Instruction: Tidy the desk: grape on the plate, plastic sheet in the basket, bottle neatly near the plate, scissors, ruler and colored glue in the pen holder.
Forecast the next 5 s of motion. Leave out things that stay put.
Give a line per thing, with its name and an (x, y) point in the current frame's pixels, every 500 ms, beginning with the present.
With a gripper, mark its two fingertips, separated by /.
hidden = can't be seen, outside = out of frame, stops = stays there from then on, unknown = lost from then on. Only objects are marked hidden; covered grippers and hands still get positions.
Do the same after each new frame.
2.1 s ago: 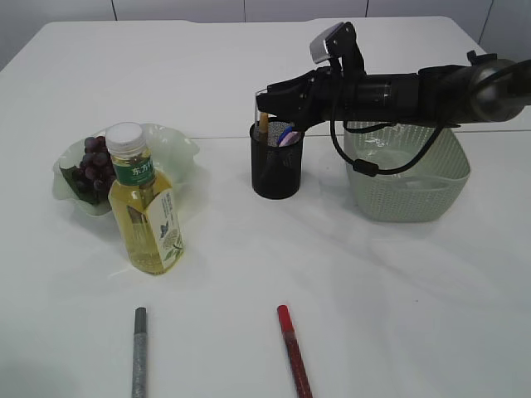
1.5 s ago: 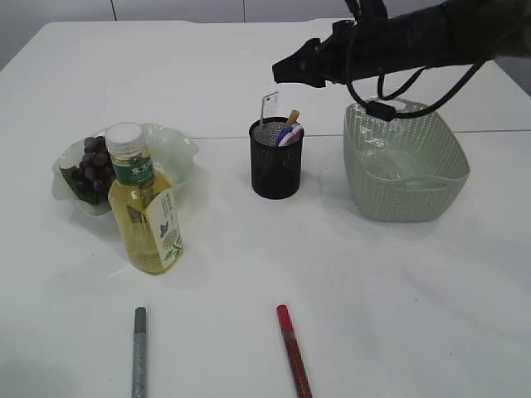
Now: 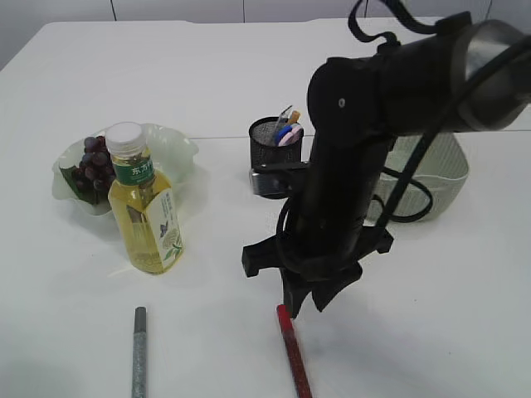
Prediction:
red glitter glue pen: (295, 356) (295, 356) (295, 356) (291, 356) (272, 281) (253, 202) (243, 123) (284, 47) (276, 57) (267, 71) (268, 93)
robot's right gripper: (290, 309)/(315, 304) (273, 331)/(297, 327) (272, 344)/(296, 341) (276, 344)/(291, 342) (265, 348)/(274, 347) (201, 246)/(207, 248) (241, 94)/(245, 98) (284, 18)/(287, 19) (278, 41)/(281, 40) (264, 55)/(267, 52) (264, 77)/(267, 74)

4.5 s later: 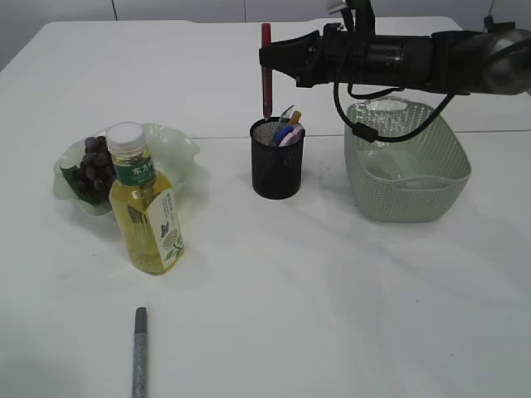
red glitter glue pen: (266, 71) (268, 94) (266, 151) hidden hidden hidden hidden hidden hidden (266, 151) (266, 151)
robot's right gripper: (264, 55)/(267, 53) (264, 78)/(267, 75) (261, 79)/(269, 73) (276, 59)/(286, 57) (272, 97)/(289, 95) (258, 161)/(279, 157) (182, 290)/(211, 281) (137, 295)/(170, 291) (113, 329)/(144, 325) (114, 358)/(143, 353) (112, 357)/(140, 352)

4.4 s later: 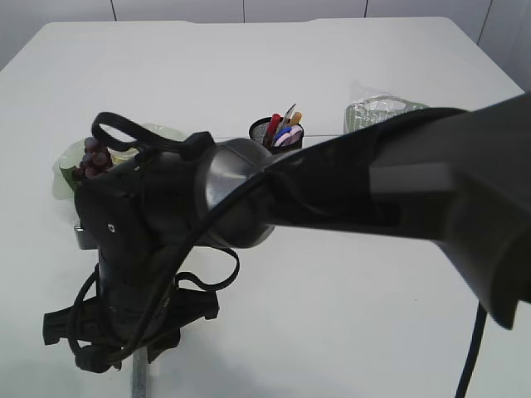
silver glitter glue pen: (139, 358) (141, 359) (143, 360) (143, 360) (151, 346) (220, 277) (279, 183) (300, 44) (283, 41) (262, 79) (259, 120)
robot's right gripper: (112, 360)/(141, 355) (106, 353)/(134, 348) (122, 361)/(148, 355) (138, 374)/(145, 372) (134, 345)/(141, 341) (219, 318)/(225, 315) (262, 177)/(265, 178) (295, 25)/(298, 26) (278, 33)/(281, 32) (255, 78)/(258, 76) (249, 94)/(254, 91)

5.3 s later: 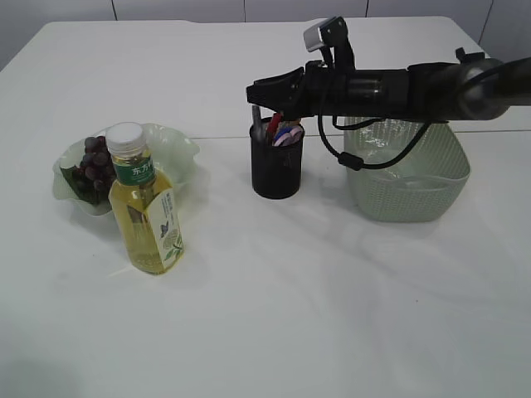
robot's right gripper: (249, 94)/(254, 90) (249, 87)/(257, 83) (285, 42)/(297, 42) (391, 97)/(408, 95) (481, 166)/(502, 162) outside outside stops

